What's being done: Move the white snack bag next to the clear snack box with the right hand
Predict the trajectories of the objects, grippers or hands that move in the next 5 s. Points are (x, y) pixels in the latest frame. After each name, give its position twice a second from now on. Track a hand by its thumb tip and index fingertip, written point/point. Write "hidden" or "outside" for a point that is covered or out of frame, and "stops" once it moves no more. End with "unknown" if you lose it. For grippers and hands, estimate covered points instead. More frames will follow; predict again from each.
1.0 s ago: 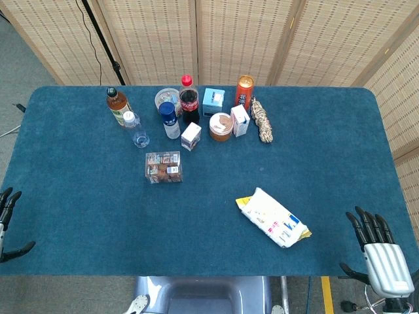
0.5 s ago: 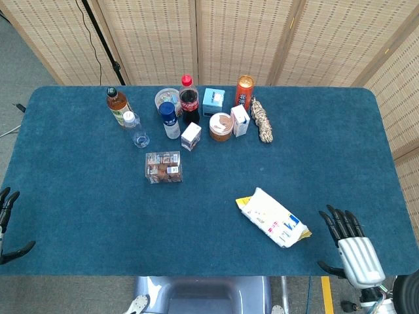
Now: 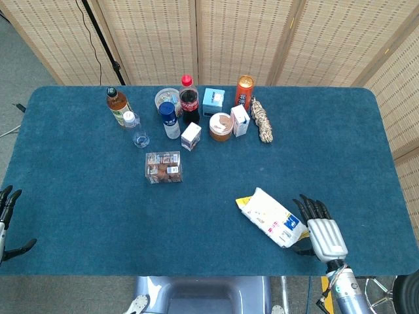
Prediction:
white snack bag: (274, 218) (274, 218) (274, 218) (273, 218) (270, 210) (265, 192) (250, 180) (234, 171) (222, 168) (217, 171) (216, 176)
left robot hand: (35, 240)/(21, 190) (37, 240)/(24, 191) (35, 239)/(18, 189) (35, 238)/(18, 188) (34, 237)/(17, 187) (33, 238)/(16, 188) (33, 236)/(15, 186) (29, 233)/(9, 184) (25, 232)/(2, 184) stops
right robot hand: (293, 247)/(293, 200) (274, 249)/(275, 201) (261, 241)/(265, 196) (265, 237)/(270, 192) (265, 228)/(267, 186) (262, 209)/(259, 172) (250, 198)/(241, 162) (235, 188)/(224, 155) (222, 184)/(211, 152) (217, 187)/(206, 152) (217, 190)/(204, 149)

